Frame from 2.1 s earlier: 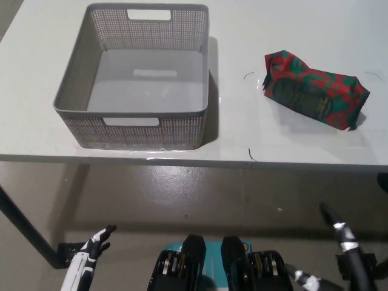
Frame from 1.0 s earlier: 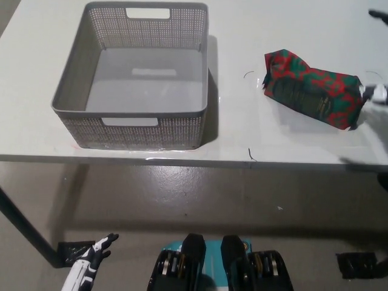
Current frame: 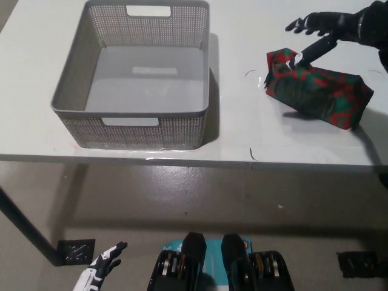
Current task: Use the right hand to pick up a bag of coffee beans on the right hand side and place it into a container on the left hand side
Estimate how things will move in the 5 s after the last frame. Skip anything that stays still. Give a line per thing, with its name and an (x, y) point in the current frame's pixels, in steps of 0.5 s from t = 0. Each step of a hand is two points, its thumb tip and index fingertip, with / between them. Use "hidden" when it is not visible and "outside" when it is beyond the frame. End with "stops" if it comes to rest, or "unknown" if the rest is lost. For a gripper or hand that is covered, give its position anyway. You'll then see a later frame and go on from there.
red and green coffee bag: (315, 91) (315, 91) (315, 91) (315, 91) (315, 91) (315, 91) (313, 90) (315, 85) (317, 75) (313, 41) (287, 20)
left robot hand: (120, 251)/(127, 244) (119, 253)/(125, 246) (116, 264)/(123, 257) (117, 261)/(123, 253) (117, 261)/(123, 253) (116, 260)/(123, 252) (116, 248)/(123, 241) (117, 245)/(124, 238) (118, 242)/(124, 235) (118, 243)/(124, 236) (119, 245)/(126, 238)
right robot hand: (278, 70)/(286, 29) (293, 101)/(298, 65) (310, 81)/(310, 42) (316, 64)/(320, 21) (323, 82)/(326, 42) (335, 119)/(347, 81) (327, 121)/(339, 84) (321, 106)/(333, 74) (321, 95)/(333, 62) (317, 53)/(331, 23) (297, 16)/(311, 1)

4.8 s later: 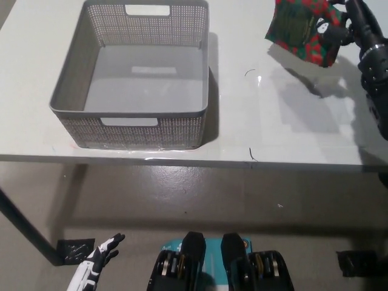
red and green coffee bag: (306, 24) (260, 15) (224, 0) hidden (172, 62) (158, 94) stops
left robot hand: (118, 243)/(125, 236) (121, 247)/(129, 240) (124, 250)/(131, 244) (129, 258)/(137, 252) (138, 255)/(147, 249) (146, 251)/(155, 246) (145, 252)/(154, 247) (141, 250)/(150, 244) (137, 239)/(145, 233) (128, 227)/(135, 219) (127, 227)/(133, 221)
right robot hand: (314, 22)/(324, 2) (272, 6)/(291, 0) outside outside outside outside (351, 1)/(370, 0) (311, 174)/(344, 89) (305, 261)/(337, 203) (303, 264)/(335, 222) (309, 261)/(341, 220)

